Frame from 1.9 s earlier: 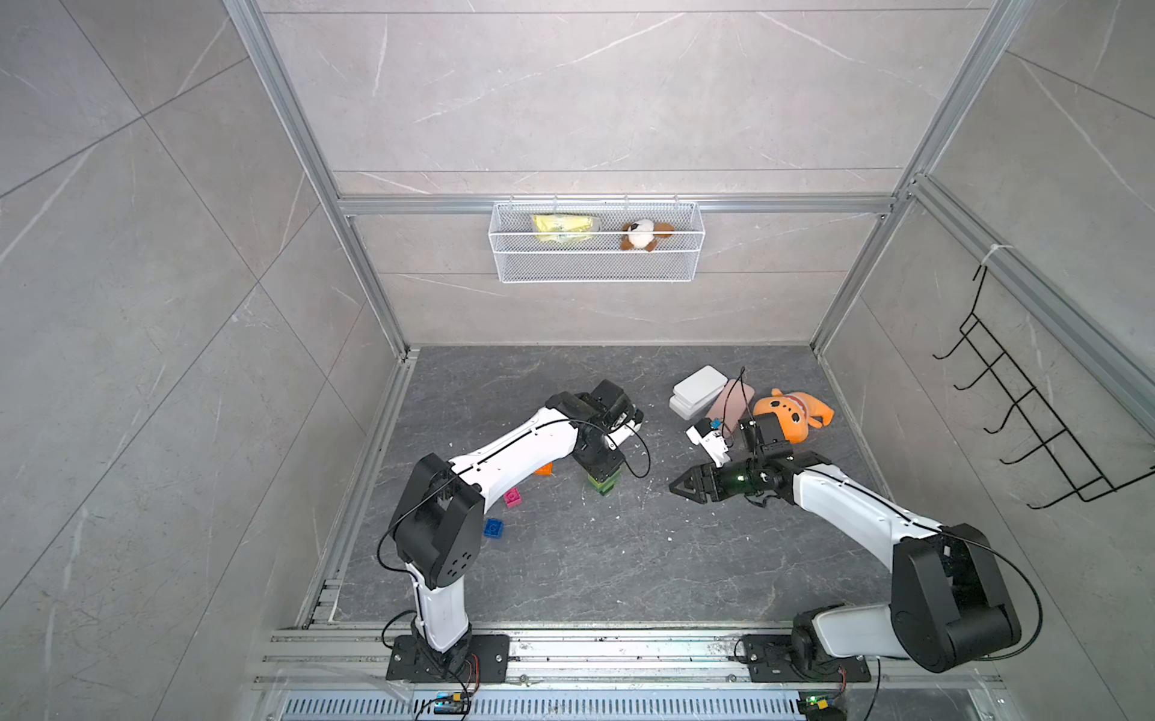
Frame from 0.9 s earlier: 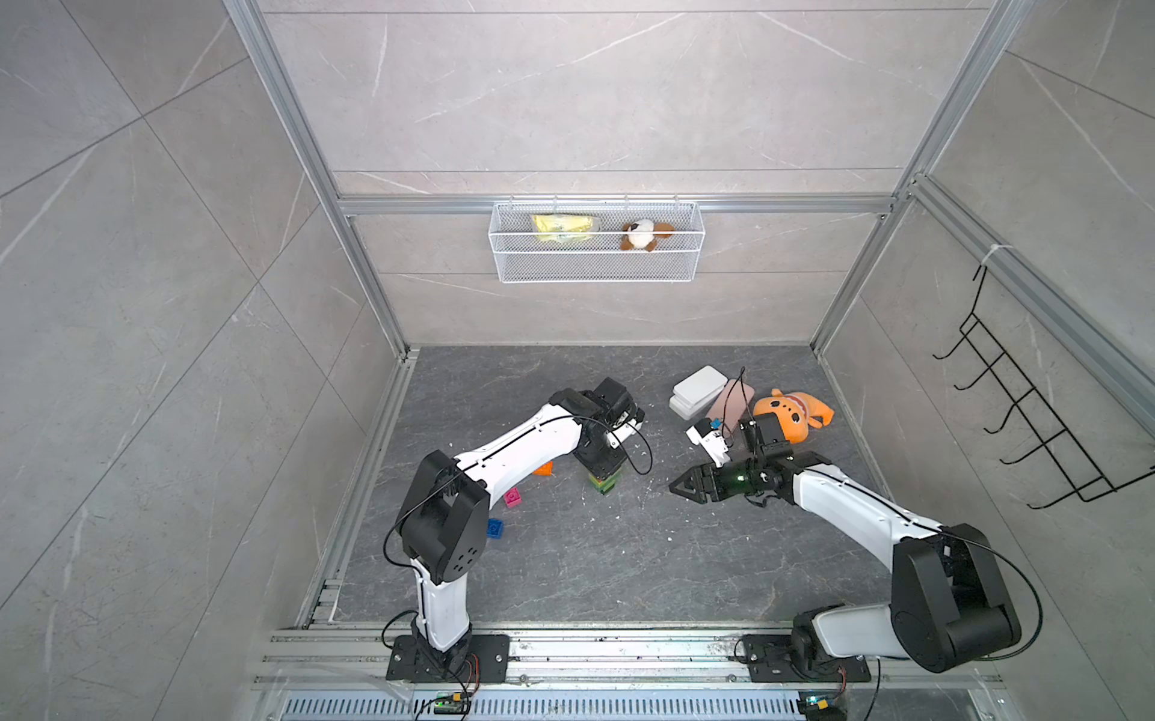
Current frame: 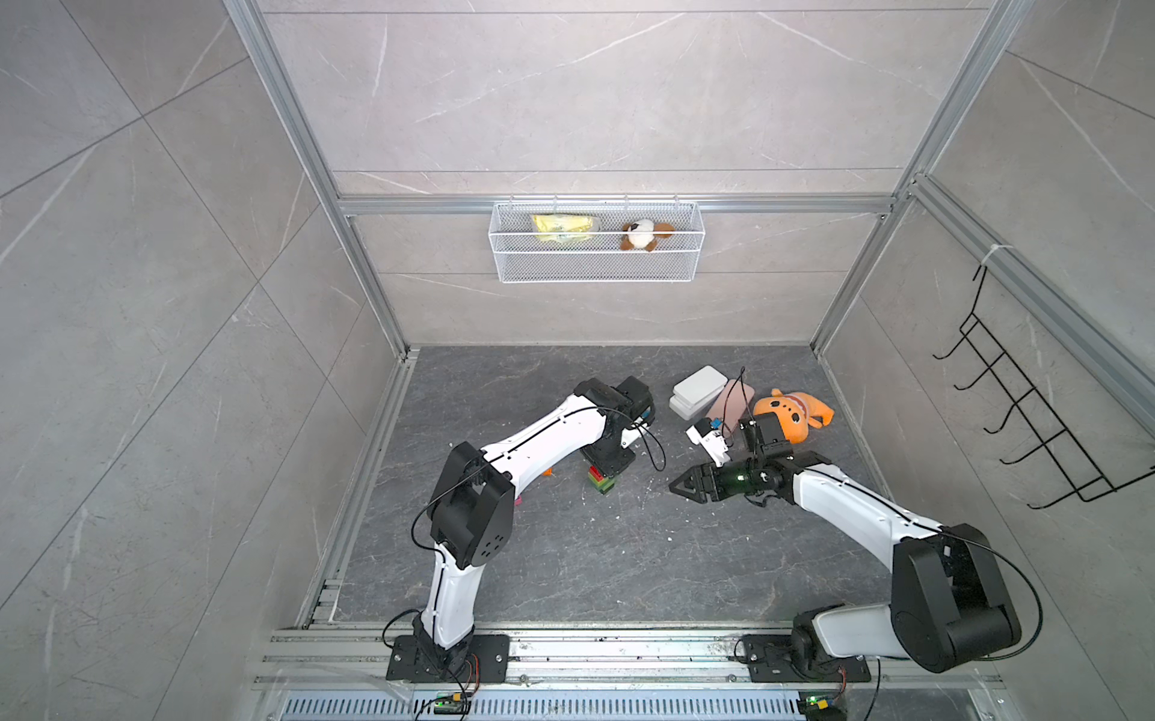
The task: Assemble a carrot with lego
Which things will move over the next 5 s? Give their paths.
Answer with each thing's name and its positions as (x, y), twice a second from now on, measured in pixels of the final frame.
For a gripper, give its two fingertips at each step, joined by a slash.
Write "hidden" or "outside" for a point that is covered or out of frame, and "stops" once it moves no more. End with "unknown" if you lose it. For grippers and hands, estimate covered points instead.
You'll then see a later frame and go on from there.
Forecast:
robot's left gripper: (599, 462)/(608, 472) (598, 465)/(607, 474) (600, 460)/(608, 471) (600, 454)/(607, 468) (590, 443)/(604, 463) (513, 454)/(535, 469) (495, 464)/(520, 474) (496, 468)/(516, 475) (499, 465)/(512, 470) (500, 466)/(512, 471) (543, 424)/(555, 432)
robot's right gripper: (670, 488)/(685, 484) (670, 488)/(685, 484) (670, 488)/(685, 484) (671, 487)/(687, 484) (672, 485)/(687, 481) (645, 497)/(659, 483) (640, 501)/(653, 485) (640, 500)/(654, 484) stops

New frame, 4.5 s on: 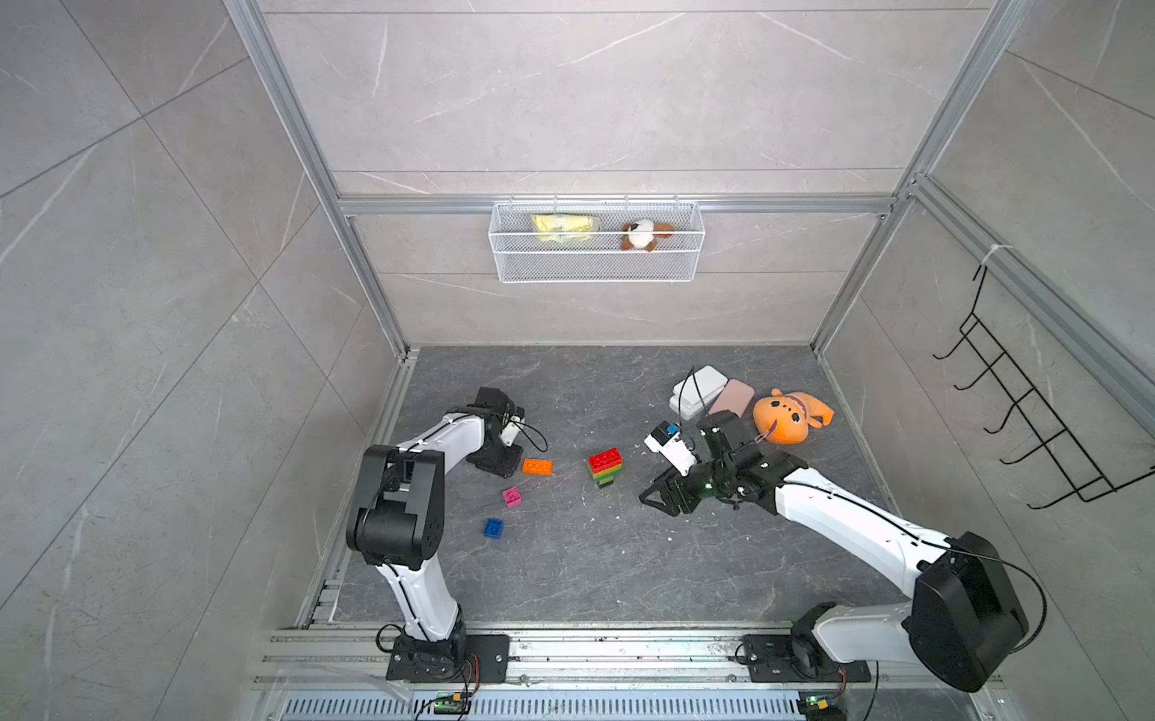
robot's left gripper: (500, 467)/(512, 471) (535, 428)/(547, 435) (597, 442)/(607, 453) (599, 448)/(608, 459) (600, 447)/(608, 458) (601, 448)/(610, 459) (602, 451)/(612, 461) (601, 450)/(611, 460) (598, 450)/(607, 461) (596, 447)/(607, 462) (588, 442)/(604, 463)
robot's right gripper: (641, 499)/(655, 483) (645, 498)/(661, 482) (663, 487)/(680, 475) stops

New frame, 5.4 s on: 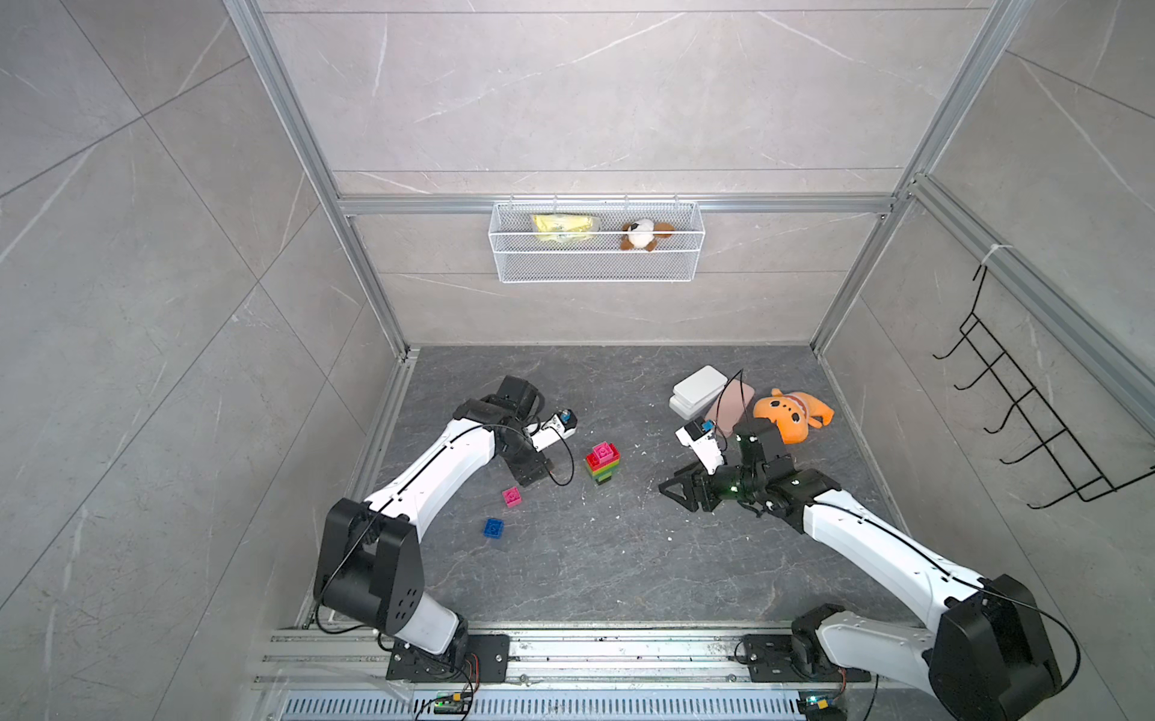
orange lego brick: hidden (538, 469) (538, 469) (538, 469) (541, 461) hidden hidden hidden (599, 452) stops
robot's left gripper: (530, 449)/(545, 475) (527, 454)/(535, 482) (534, 458)/(540, 482) (537, 464)/(540, 479) (540, 455)/(545, 467) (577, 421)/(587, 431) (600, 438)/(610, 448) stops

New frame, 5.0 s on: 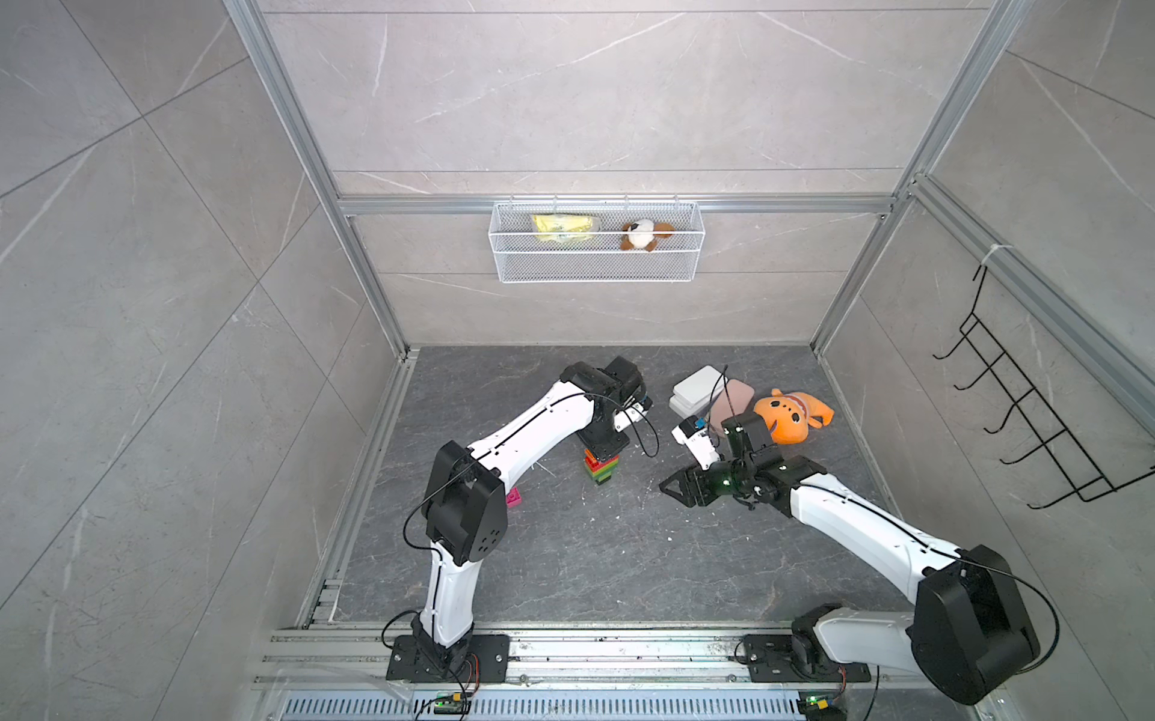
robot's left gripper: (598, 444)/(607, 455) (598, 444)/(608, 455) (597, 445)/(607, 455) (595, 450)/(606, 460) (594, 441)/(605, 450) (588, 444)/(604, 458) (570, 431)/(590, 444) (496, 485)/(522, 500) (498, 491)/(519, 510) (505, 498)/(519, 514) (509, 491)/(522, 505)

